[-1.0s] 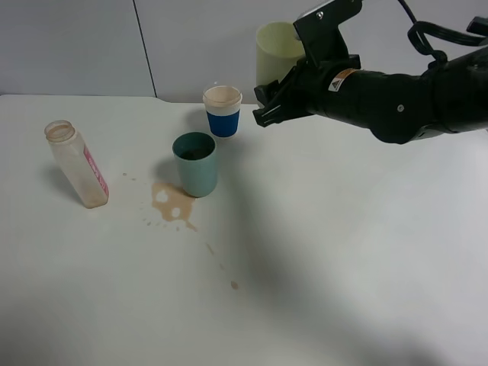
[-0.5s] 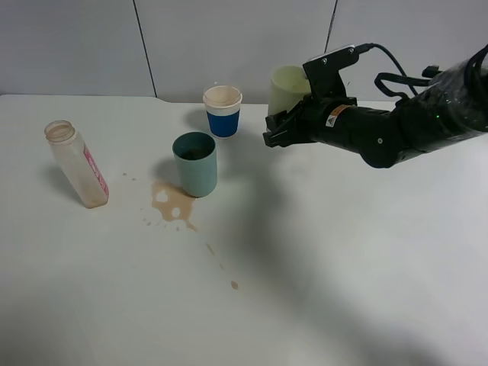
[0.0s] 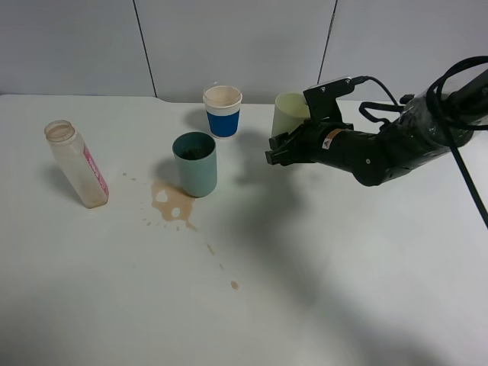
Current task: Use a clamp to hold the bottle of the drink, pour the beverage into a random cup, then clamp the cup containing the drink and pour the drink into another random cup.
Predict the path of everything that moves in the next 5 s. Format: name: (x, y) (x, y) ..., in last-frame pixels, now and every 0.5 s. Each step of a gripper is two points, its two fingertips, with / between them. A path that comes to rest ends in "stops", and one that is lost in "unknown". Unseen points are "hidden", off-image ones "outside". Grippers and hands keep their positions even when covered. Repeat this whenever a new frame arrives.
pale green cup: (292, 127) (292, 132) (290, 137) (289, 137) stops
black robot gripper: (271, 141)/(300, 131) (271, 146)/(300, 136) (272, 153)/(299, 142) (271, 153)/(299, 141) (270, 151)/(299, 140) (267, 153)/(299, 139) (262, 148)/(303, 130) (280, 84)/(322, 71) outside outside outside

